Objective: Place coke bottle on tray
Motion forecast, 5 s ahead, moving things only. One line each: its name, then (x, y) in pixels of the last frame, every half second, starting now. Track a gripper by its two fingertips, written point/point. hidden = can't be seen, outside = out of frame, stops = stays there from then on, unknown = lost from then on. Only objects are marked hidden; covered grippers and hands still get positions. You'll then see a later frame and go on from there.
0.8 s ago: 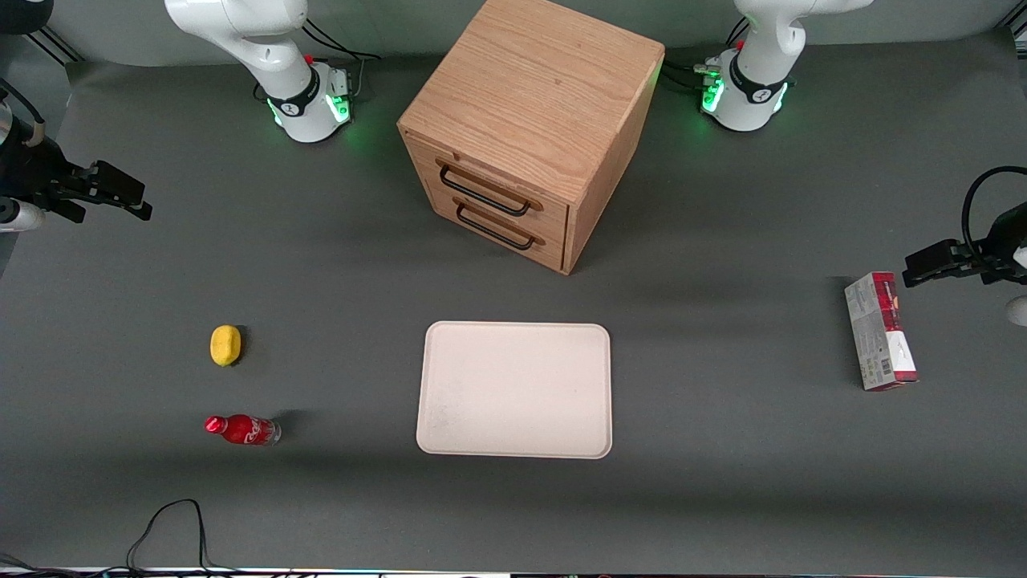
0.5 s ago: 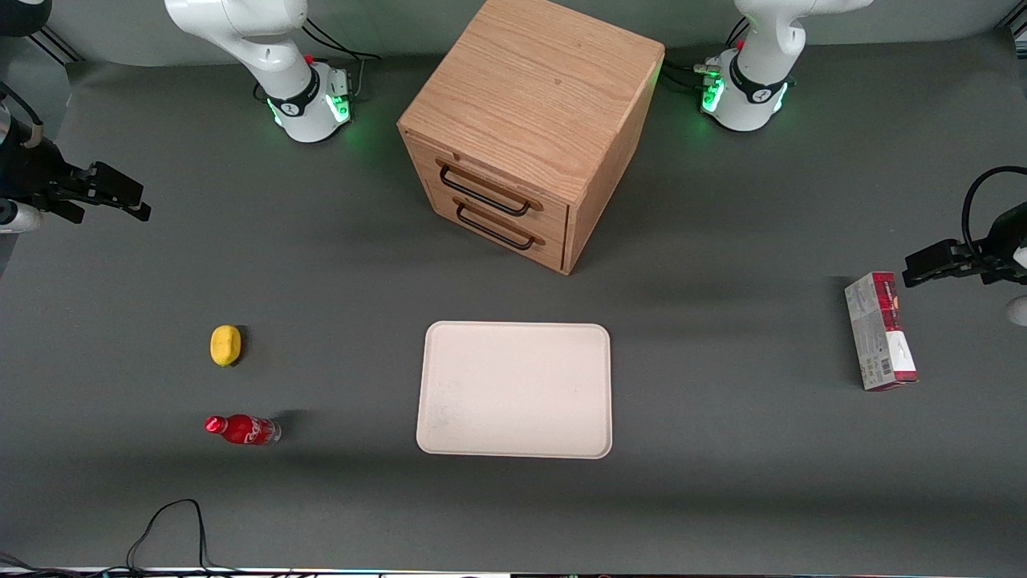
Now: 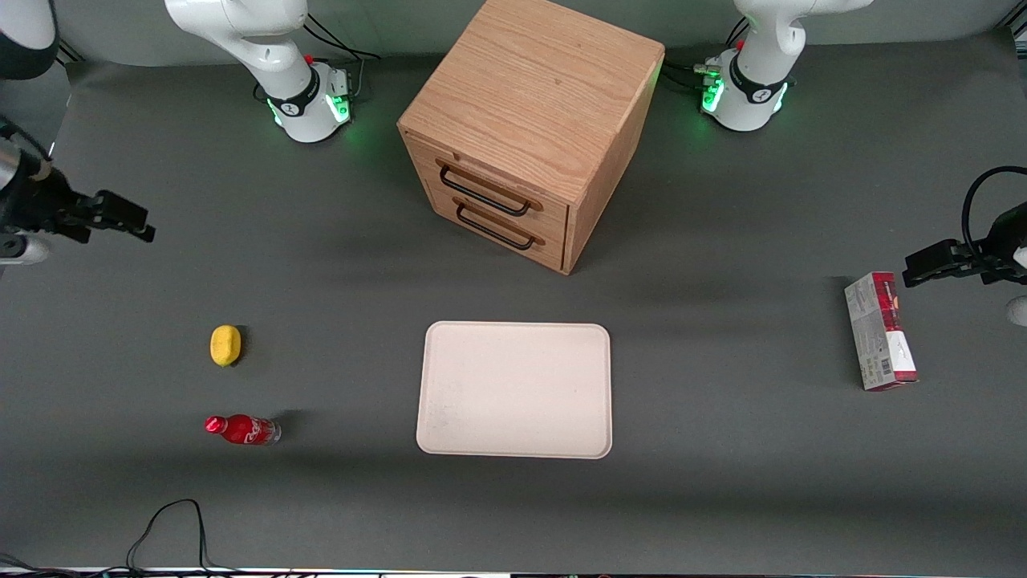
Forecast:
red coke bottle: (246, 429) (246, 429) (246, 429) (246, 429) (246, 429) (246, 429) (246, 429) (241, 426) (216, 403) (227, 346) (339, 343)
gripper: (91, 239)/(150, 238) (85, 315)/(144, 315) (123, 382)/(178, 383) (150, 412)/(202, 411) (176, 429)/(225, 427) (196, 428)/(243, 425) (215, 425)/(236, 423) (218, 425)/(233, 424) (171, 394)/(188, 394) (179, 323)/(199, 325) (317, 316)/(336, 318)

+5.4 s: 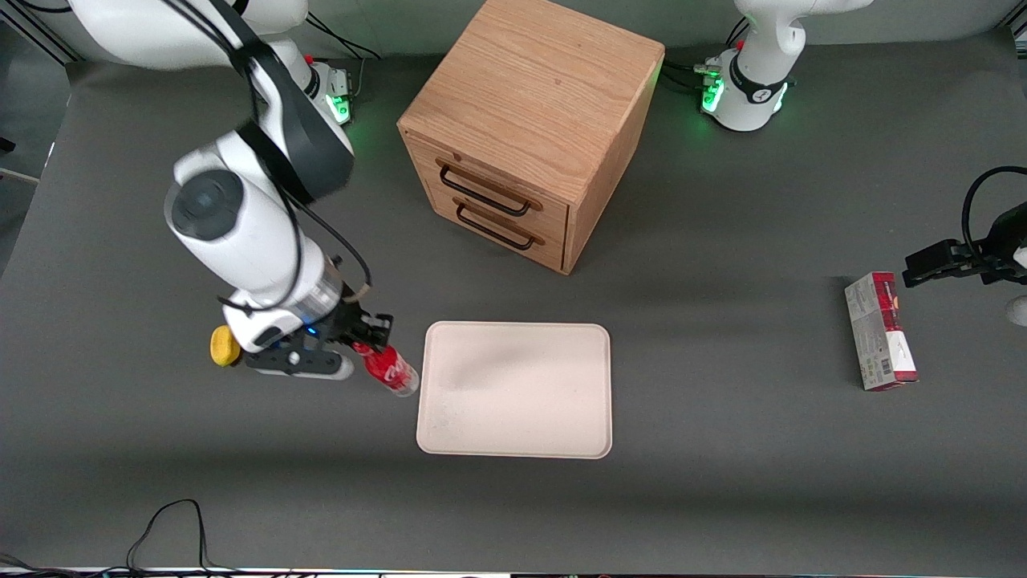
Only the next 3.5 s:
red coke bottle: (387, 368) (415, 393) (423, 400) (430, 404) stops
gripper: (363, 347)/(381, 348) (394, 377)/(410, 377) (401, 385)/(417, 385) (407, 389)/(423, 389) (392, 390)/(434, 391) (365, 376)/(416, 376) (214, 312)/(271, 311) (99, 227)/(154, 232)

